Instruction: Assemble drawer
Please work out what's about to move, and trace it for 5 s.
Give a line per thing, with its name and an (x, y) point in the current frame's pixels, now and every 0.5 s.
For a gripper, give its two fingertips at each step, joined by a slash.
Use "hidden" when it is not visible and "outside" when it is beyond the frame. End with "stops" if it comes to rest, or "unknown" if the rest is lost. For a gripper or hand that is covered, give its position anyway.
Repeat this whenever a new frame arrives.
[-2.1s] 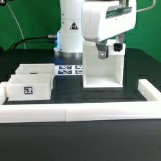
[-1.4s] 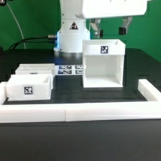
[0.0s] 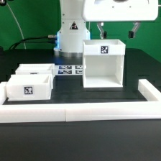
white drawer housing: (103, 63) (103, 63) (105, 63) (101, 63) (101, 63) (102, 67) (104, 73) (108, 80) stops
gripper: (107, 38)/(129, 38) (108, 45)/(130, 44) (109, 49)/(130, 48) (118, 49)/(120, 49) (119, 49)/(120, 49) (119, 51)/(120, 51) (123, 57)/(125, 57) (130, 63)/(131, 63) stops

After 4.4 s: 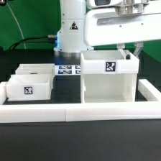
white drawer housing: (109, 81) (108, 80) (108, 79) (111, 77) (114, 75) (121, 75) (129, 74) (131, 76) (133, 78) (134, 80) (133, 80)
gripper: (130, 63)/(132, 63) (131, 63)/(132, 63) (131, 63)/(133, 63) (137, 61)/(138, 61) (135, 60)/(137, 60) (139, 59)/(140, 59) (140, 60)/(140, 60) (142, 64)/(143, 64) (147, 65)/(147, 65) (148, 66)/(148, 66) (144, 64)/(154, 68)

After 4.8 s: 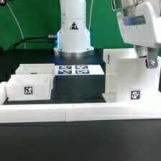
gripper: (146, 65)/(151, 67) (143, 64)/(156, 68) (134, 49)/(151, 50) (127, 47)/(149, 45) (92, 47)/(120, 44) (63, 52)/(93, 47) (60, 56)/(89, 53) (38, 66)/(65, 64) (40, 66)/(67, 64) (41, 78)/(66, 77) (41, 81)/(65, 80)

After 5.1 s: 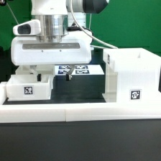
white drawer with knob: (30, 87) (30, 87) (30, 87) (32, 87) (32, 87) (37, 88) (41, 88) (46, 89) (52, 90) (58, 91) (65, 91)
gripper: (40, 81)/(65, 81) (38, 86)/(62, 84) (40, 88)/(62, 86) (51, 87)/(52, 87) (51, 87)/(52, 87) (55, 86)/(56, 86) (57, 85)/(58, 85) (54, 86)/(55, 86) (53, 86)/(54, 86) (57, 85)/(57, 84) (59, 84)/(59, 84)

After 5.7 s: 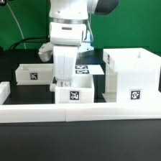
white drawer with knob: (74, 91) (80, 91) (85, 92) (88, 92) (90, 93) (90, 93) (93, 93) (96, 93) (98, 93) (101, 94) (104, 94)
gripper: (67, 86)/(67, 86) (68, 87)/(68, 87) (76, 87)/(76, 86) (78, 87)/(78, 87) (78, 88)/(78, 87) (79, 89)/(79, 88) (83, 89)/(83, 89) (82, 89)/(82, 89) (85, 89)/(84, 89) (84, 90)/(84, 89) (89, 89)/(89, 89)

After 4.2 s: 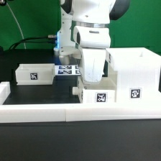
white drawer with knob: (99, 94) (103, 94) (104, 94) (104, 94) (104, 94) (104, 94) (104, 94) (110, 94) (118, 94) (123, 94) (127, 94)
gripper: (85, 89)/(84, 89) (85, 89)/(85, 89) (91, 90)/(90, 89) (92, 86)/(91, 83) (85, 77)/(84, 71) (76, 77)/(74, 71) (64, 87)/(63, 79) (75, 92)/(71, 83) (87, 92)/(84, 83) (94, 92)/(92, 82) (97, 93)/(94, 83)

